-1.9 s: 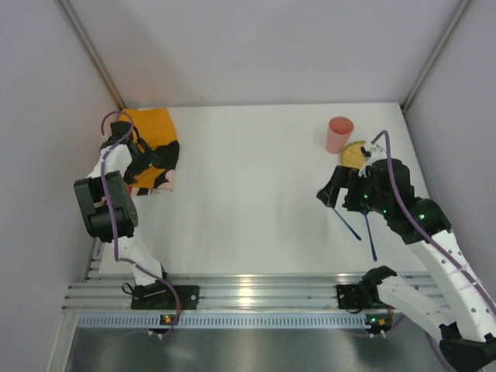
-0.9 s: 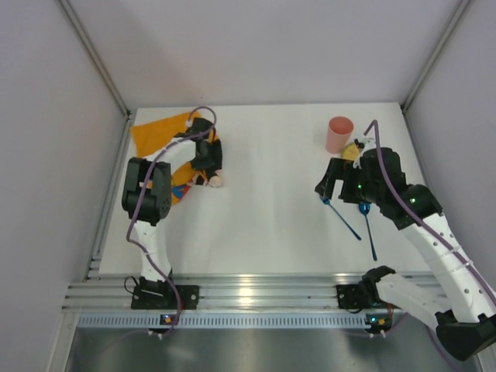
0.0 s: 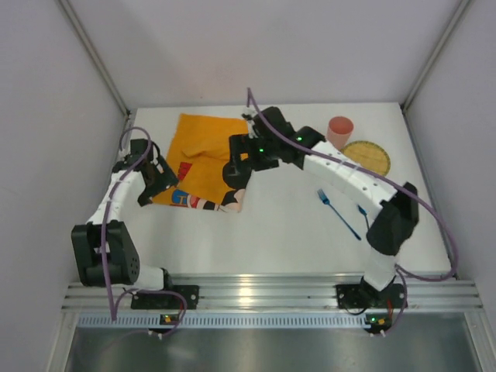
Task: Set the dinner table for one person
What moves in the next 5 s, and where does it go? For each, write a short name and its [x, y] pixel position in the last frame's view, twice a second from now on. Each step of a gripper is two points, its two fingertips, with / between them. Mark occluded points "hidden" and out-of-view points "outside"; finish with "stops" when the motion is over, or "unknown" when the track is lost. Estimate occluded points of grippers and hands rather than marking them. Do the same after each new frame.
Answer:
orange Mickey Mouse placemat: [206, 163] [206, 163] [207, 163] [209, 165] [205, 171] [208, 176] [210, 177] [208, 180] [208, 181] stops
robot's left gripper: [153, 201]/[175, 186] [153, 213]/[167, 203] [163, 201]/[163, 201] [175, 204]/[175, 204] [162, 200]/[162, 200] [183, 208]/[183, 208] [192, 217]/[192, 217] [195, 245]/[195, 245] [194, 241]/[194, 241] stops
robot's right gripper: [229, 173]/[254, 168] [191, 190]/[214, 183] [188, 186]/[211, 182] [178, 200]/[201, 193] [169, 199]/[192, 190] [197, 194]/[220, 190] [190, 195]/[212, 191] [195, 212]/[215, 206] [204, 211]/[217, 206] [209, 214]/[220, 209] [217, 210]/[217, 210]

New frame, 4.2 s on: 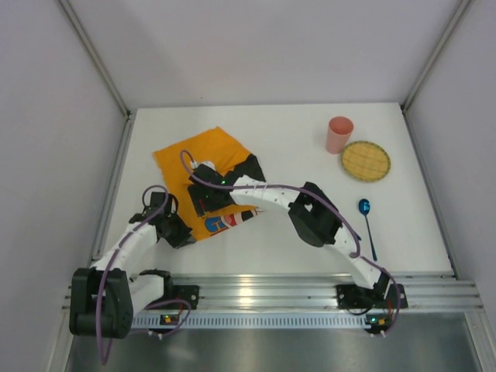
orange Mickey Mouse placemat: [208, 181] [209, 183] [212, 184] [222, 187] [221, 188] [219, 188] [226, 184] [235, 179] [249, 177] [253, 181] [253, 181]
robot's left gripper: [194, 240]/[194, 240] [194, 239]/[194, 239] [193, 236]/[193, 236] [202, 224]/[203, 223] [217, 235]/[222, 231] [222, 238]/[232, 231] [241, 230]/[241, 230] [241, 228]/[241, 228] [194, 201]/[194, 201] [186, 212]/[193, 207] [193, 231]/[199, 227]
robot's right gripper: [200, 214]/[218, 207] [211, 213]/[220, 209] [224, 211]/[224, 211] [263, 202]/[264, 202] [224, 215]/[224, 215] [225, 212]/[225, 212] [246, 201]/[246, 201] [283, 165]/[283, 165] [337, 181]/[337, 181] [339, 210]/[339, 210] [339, 199]/[339, 199]

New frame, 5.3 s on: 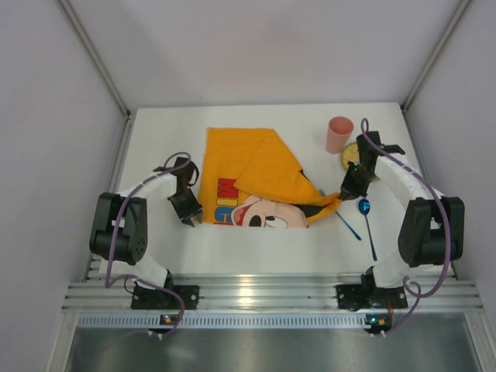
orange Mickey Mouse placemat: [253, 181] [253, 181] [253, 181] [256, 180] [252, 159] [222, 173] [235, 141] [243, 151] [244, 177] [244, 184] [244, 184]
robot's left gripper: [193, 225]/[199, 221] [190, 214]/[204, 205] [195, 222]/[204, 216] [207, 207]/[207, 207] [186, 135]/[186, 135] [154, 113]/[154, 113] [177, 88]/[177, 88] [158, 125]/[158, 125] [175, 208]/[175, 208] [159, 215]/[179, 199] [149, 197]/[170, 179]
robot's right gripper: [340, 200]/[340, 200] [340, 202]/[340, 202] [340, 204]/[341, 204] [334, 190]/[335, 190] [330, 155]/[331, 155] [335, 154]/[335, 154] [308, 89]/[308, 89] [323, 121]/[323, 121] [309, 209]/[309, 209] [316, 210]/[331, 218] [340, 204]/[352, 207]

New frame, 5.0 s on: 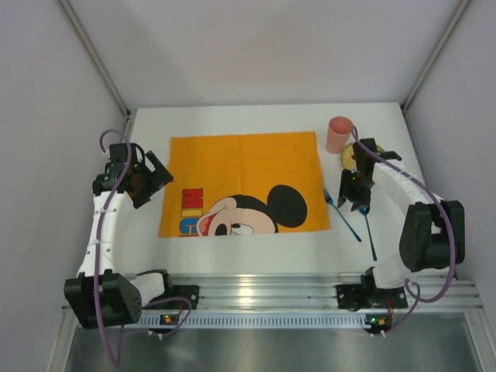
blue fork: [340, 214] [340, 214] [339, 216] [269, 177] [221, 177] [198, 175] [195, 195] [195, 200] stops
robot's left gripper: [149, 198]/[171, 180] [152, 206]/[173, 188] [152, 207]/[173, 189] [156, 209]/[178, 191] [152, 213]/[175, 196] [152, 214]/[175, 197] [151, 214]/[174, 197] [153, 214]/[176, 197] [164, 206]/[185, 189] [167, 204]/[187, 187] [168, 201]/[188, 184]
robot's right gripper: [340, 206]/[352, 209] [333, 213]/[345, 214] [340, 213]/[340, 213] [289, 158]/[289, 158] [220, 181]/[221, 182] [197, 169]/[197, 169] [192, 191]/[198, 195] [209, 167]/[222, 174] [347, 110]/[361, 121] [348, 136]/[357, 142] [344, 139]/[346, 140]

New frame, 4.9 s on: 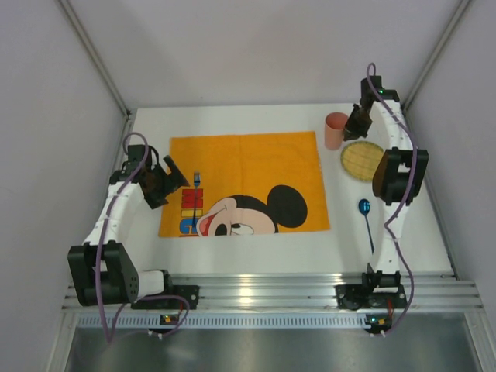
pink cup: [336, 130] [337, 131] [332, 130] [308, 128] [300, 138] [299, 143] stops
yellow woven plate: [365, 160] [365, 160] [365, 160] [365, 160] [365, 160] [365, 160] [365, 160] [365, 160] [366, 158] [372, 146] [373, 138]
robot's left gripper: [168, 201]/[188, 185] [168, 201]/[188, 185] [168, 201]/[189, 186] [170, 198]/[190, 183] [170, 196]/[191, 181] [171, 195]/[191, 181] [172, 195]/[193, 181] [174, 198]/[194, 184] [176, 205]/[196, 191] [181, 206]/[200, 192] [184, 204]/[203, 190]
robot's right gripper: [345, 140]/[346, 140] [345, 121]/[353, 125] [344, 134]/[348, 135] [323, 130]/[324, 130] [307, 134]/[314, 136] [305, 135]/[321, 140] [369, 167]/[383, 179] [378, 177]/[387, 193] [375, 167]/[379, 180] [372, 168]/[373, 170] [396, 139]/[396, 140]

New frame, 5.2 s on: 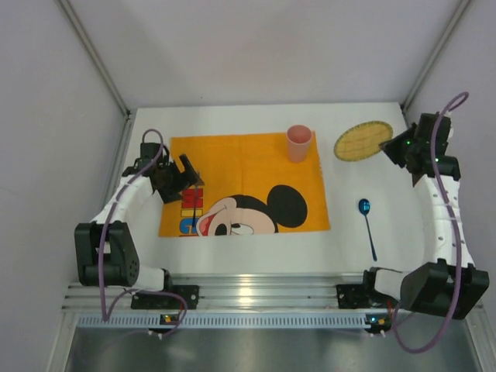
yellow woven plate: [363, 141] [270, 164] [237, 172] [242, 178] stops
blue spoon: [368, 226] [368, 226] hidden hidden hidden [368, 226] [365, 225] [355, 217] [301, 187] [292, 190] [284, 192]
robot's left gripper: [183, 197]/[203, 183] [173, 196]/[195, 182] [171, 210]/[193, 196] [171, 211]/[193, 198] [173, 212]/[195, 199] [179, 213]/[199, 199] [179, 213]/[199, 198] [178, 213]/[198, 198] [176, 202]/[196, 187] [172, 203]/[193, 188] [172, 203]/[193, 188]
robot's right gripper: [383, 146]/[384, 146] [294, 163]/[294, 163] [254, 167]/[254, 167] [257, 171]/[265, 175] [310, 162]/[331, 171] [360, 217]/[377, 228] [366, 220]/[369, 221] [367, 212]/[367, 212] [302, 177]/[302, 177] [288, 181]/[289, 181] [278, 182]/[297, 183]

